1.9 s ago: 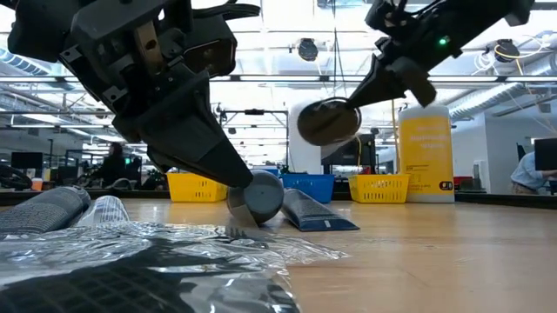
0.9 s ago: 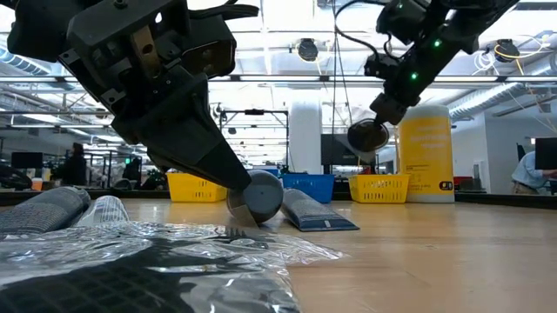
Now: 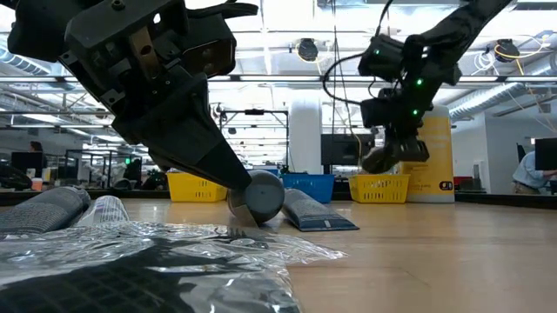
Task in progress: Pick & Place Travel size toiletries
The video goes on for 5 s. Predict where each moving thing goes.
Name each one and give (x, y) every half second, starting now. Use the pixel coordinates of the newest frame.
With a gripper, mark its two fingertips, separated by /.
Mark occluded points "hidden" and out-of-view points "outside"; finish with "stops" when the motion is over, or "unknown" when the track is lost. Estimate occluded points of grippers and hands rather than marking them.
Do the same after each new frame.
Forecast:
pale tube with shiny cap: (379, 160) (382, 171) (382, 174) (377, 170) (378, 173) (385, 180) stops
robot's left gripper: (250, 183)/(250, 182) (251, 182)/(251, 180) (251, 181)/(251, 180) (251, 181)/(251, 180) (250, 181)/(250, 180) (251, 181)/(251, 180) (250, 182)/(250, 181) (252, 181)/(252, 180) (263, 174)/(264, 172) (255, 184)/(255, 183) (254, 185)/(255, 184)
robot's right gripper: (386, 149)/(386, 149) (388, 163)/(387, 161) (383, 164)/(381, 157) (376, 158)/(374, 148) (383, 158)/(382, 148) (384, 140)/(384, 131) (368, 123)/(370, 114) (354, 121)/(352, 122) (345, 127)/(344, 138) (316, 163)/(318, 173) (289, 185)/(294, 197)

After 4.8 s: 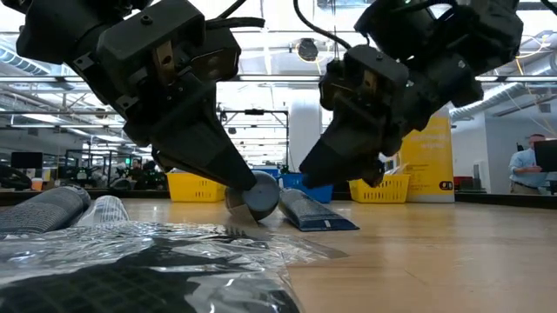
dark blue tube: (311, 211) (300, 212) (290, 213) (282, 212) (276, 210) (278, 191) (299, 170) (309, 164) (312, 143) (314, 120) (309, 113)
grey bottle: (252, 197) (241, 196) (229, 195) (214, 195) (195, 195) (189, 195) (192, 195) stops
robot's left gripper: (255, 184)/(256, 183) (252, 188)/(252, 186) (241, 222)/(242, 222) (248, 221)/(248, 221) (247, 221)/(248, 221) (246, 223)/(247, 222) (259, 207)/(260, 207) (245, 133)/(251, 128) (276, 113)/(281, 95) (277, 108)/(277, 96) (268, 114)/(266, 93)
robot's right gripper: (302, 175)/(305, 186) (271, 197)/(278, 206) (261, 189)/(269, 198) (271, 209)/(278, 217) (256, 215)/(259, 221) (264, 199)/(264, 200) (292, 168)/(292, 169) (298, 159)/(298, 159) (296, 117)/(296, 118) (298, 115)/(298, 116) (296, 112)/(296, 113)

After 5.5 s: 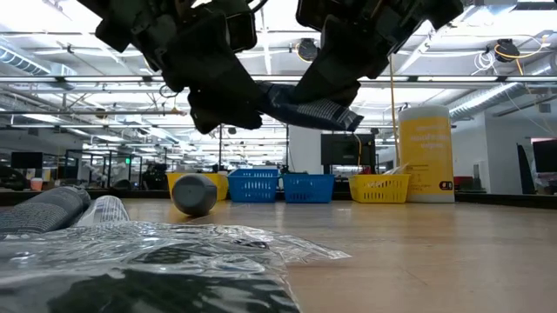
dark blue tube: (305, 106) (306, 108) (307, 110) (305, 118) (281, 126) (243, 133) (209, 109) (198, 121) (193, 138) (192, 150) (196, 161)
robot's left gripper: (264, 121)/(260, 95) (274, 114)/(271, 90) (273, 109)/(272, 95) (274, 109)/(272, 94) (263, 127)/(262, 116) (222, 124)/(223, 117) (189, 94)/(195, 92) (182, 117)/(189, 118) (182, 133)/(188, 135) (180, 138)/(187, 141) (189, 150)/(196, 152)
robot's right gripper: (290, 106)/(290, 107) (292, 108)/(292, 109) (293, 108)/(293, 109) (294, 105)/(292, 112) (308, 104)/(301, 121) (322, 132)/(316, 143) (321, 131)/(315, 143) (318, 115)/(310, 129) (318, 114)/(311, 129) (318, 114)/(311, 129) (306, 103)/(300, 120)

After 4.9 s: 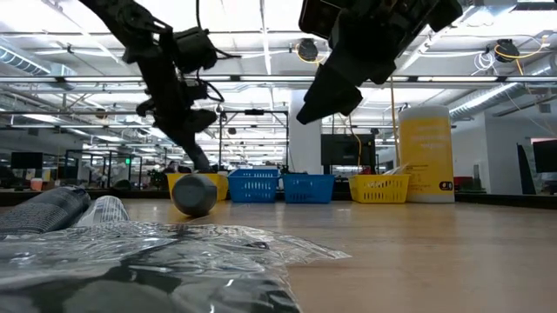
dark blue tube: (196, 156) (195, 170) hidden hidden hidden hidden hidden hidden hidden hidden hidden
dark tube with white print: (42, 213) (42, 213) (42, 213) (42, 213) (42, 213) (42, 213) (40, 213) (38, 214) (37, 211) (39, 203) (41, 195)
robot's left gripper: (186, 146)/(193, 148) (189, 154)/(204, 159) (196, 147)/(208, 146) (164, 136)/(174, 127) (119, 114)/(131, 94) (68, 154)/(88, 132) (44, 173)/(72, 153) (44, 222)/(78, 209) (66, 223)/(96, 211) (71, 223)/(88, 218) (79, 218)/(93, 214)

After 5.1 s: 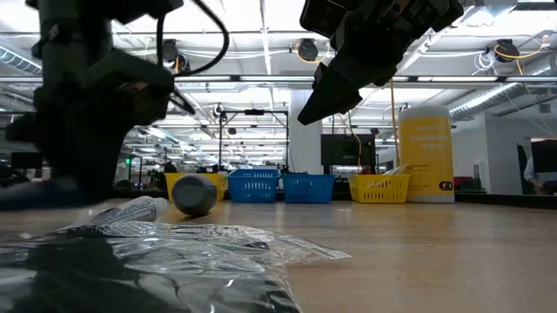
dark tube with white print: (42, 194) (109, 135) (139, 135) (178, 135) (198, 130) (203, 149) hidden hidden hidden hidden hidden
robot's left gripper: (87, 205)/(101, 201) (138, 137)/(149, 135) (165, 126)/(174, 126) (191, 123)/(200, 123) (203, 119)/(212, 118) (209, 139)/(218, 138) (207, 142)/(220, 140) (221, 144)/(235, 140) (226, 150)/(233, 144) (217, 141)/(201, 139) (208, 155)/(178, 162)

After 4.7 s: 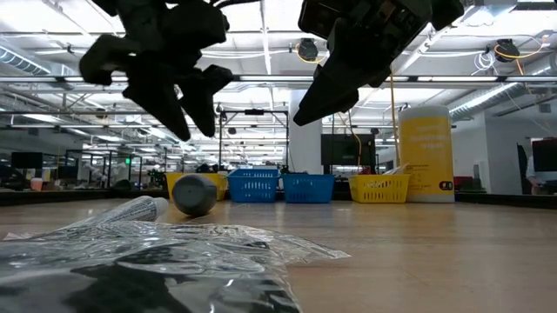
grey bottle: (194, 195) (194, 195) (200, 196) (238, 196) (264, 196) (281, 196) (291, 195) (289, 195) (286, 195) (280, 193) (274, 192)
robot's left gripper: (213, 138)/(190, 140) (203, 176)/(170, 185) (211, 182)/(177, 194) (236, 186)/(206, 200) (265, 209)/(239, 226) (279, 211)/(264, 225) (292, 209)/(283, 225) (297, 200)/(292, 216) (291, 206)/(290, 220) (282, 215)/(282, 229) (277, 209)/(278, 220)
robot's right gripper: (301, 110)/(296, 122) (301, 110)/(296, 122) (301, 110)/(296, 122) (291, 99)/(287, 113) (293, 100)/(289, 114) (292, 100)/(288, 113) (296, 105)/(292, 118) (297, 108)/(293, 121) (295, 113)/(294, 124) (298, 114)/(295, 125) (332, 87)/(328, 98)

